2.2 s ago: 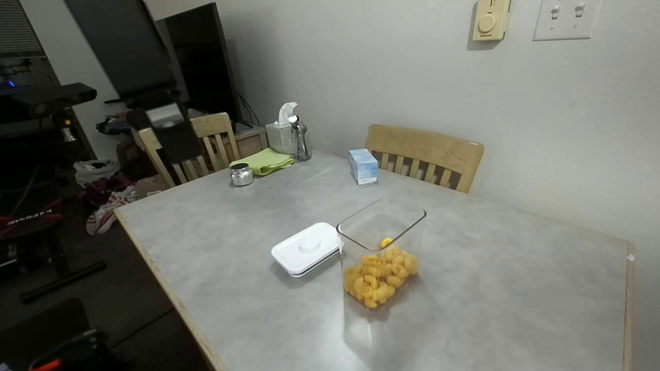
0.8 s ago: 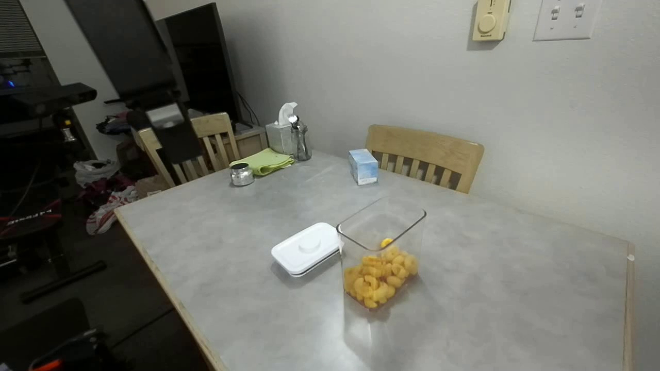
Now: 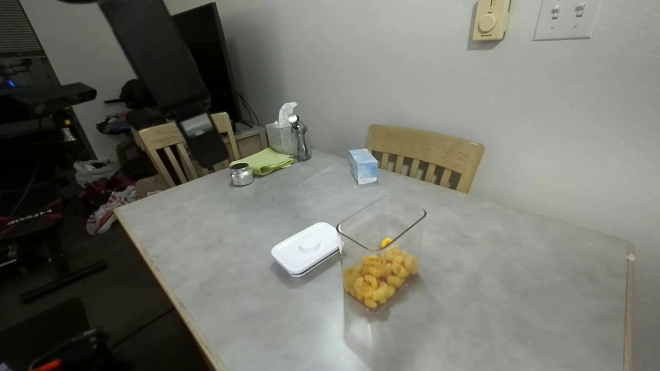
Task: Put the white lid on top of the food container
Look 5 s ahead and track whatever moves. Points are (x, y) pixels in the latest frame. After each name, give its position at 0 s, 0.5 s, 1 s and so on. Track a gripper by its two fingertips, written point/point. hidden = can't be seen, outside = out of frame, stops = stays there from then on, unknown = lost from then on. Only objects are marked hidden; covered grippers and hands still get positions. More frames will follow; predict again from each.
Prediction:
gripper: (218, 158)/(200, 134) (246, 134)/(217, 120) (272, 130)/(231, 124) (271, 145)/(231, 136) (275, 155)/(236, 144) (292, 172)/(252, 161) (300, 188)/(261, 178) (299, 189)/(261, 179) (311, 218)/(273, 209) (327, 229)/(294, 218) (339, 237)/(310, 224)

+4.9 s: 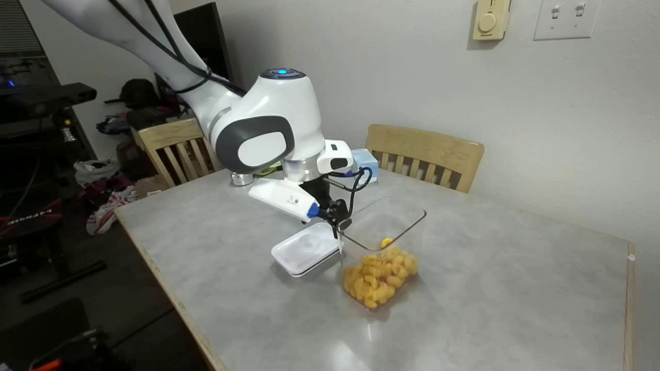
white rectangular lid: (307, 248) (307, 248) (307, 248) (307, 248) (307, 248) (307, 249) (308, 247) (309, 241) (311, 230) (325, 195) (350, 167)
gripper: (336, 234)/(306, 222) (333, 234)/(310, 218) (320, 239)/(302, 219) (309, 257)/(293, 234) (314, 250)/(296, 229) (317, 253)/(294, 232) (318, 250)/(300, 235) (317, 247)/(303, 235) (318, 231)/(303, 221) (332, 193)/(314, 187) (360, 163)/(339, 159)

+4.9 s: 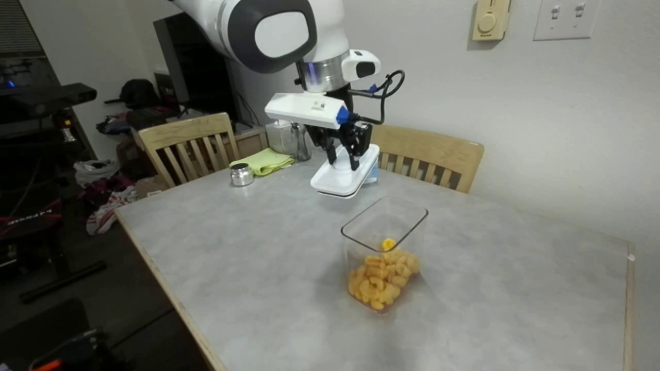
white rectangular lid: (345, 170) (378, 147) (395, 158) (386, 183) (375, 207) (381, 211) (388, 215) (384, 221) (374, 226) (369, 228) (368, 229)
clear food container with pasta: (384, 256) (384, 256) (384, 256) (384, 256) (384, 256) (384, 256) (384, 256) (382, 259) (374, 261) (369, 262) (368, 263)
gripper: (355, 167)/(335, 163) (389, 141)/(367, 139) (408, 152)/(383, 150) (397, 178)/(374, 171) (386, 205)/(364, 194) (392, 207)/(369, 196) (400, 212)/(376, 200) (395, 219)/(372, 206) (386, 225)/(364, 212) (382, 227)/(359, 213) (385, 228)/(348, 206)

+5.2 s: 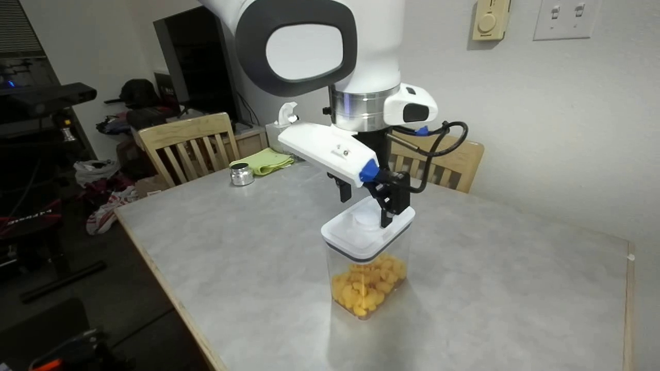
gripper: (386, 224)/(348, 203) (377, 219)/(358, 208) (368, 214)/(368, 213) (369, 212)/(369, 212) (360, 203)/(359, 203) (359, 203)/(358, 203) (362, 206)/(361, 206) (359, 210)/(358, 210) (360, 215)/(359, 215) (358, 208)/(358, 208) (357, 173)/(357, 173)

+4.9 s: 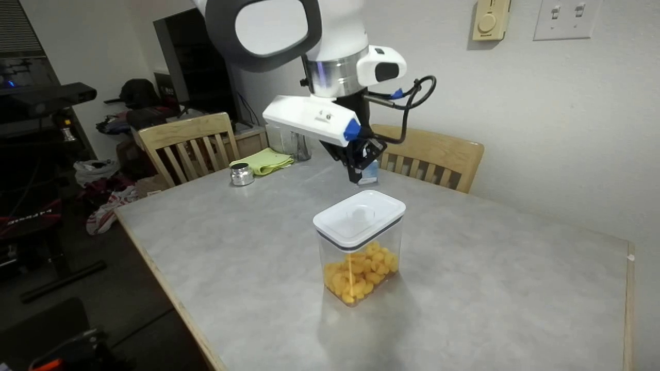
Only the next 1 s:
gripper: (357, 181)/(357, 181) (363, 171)/(352, 168) (374, 172)/(342, 162)

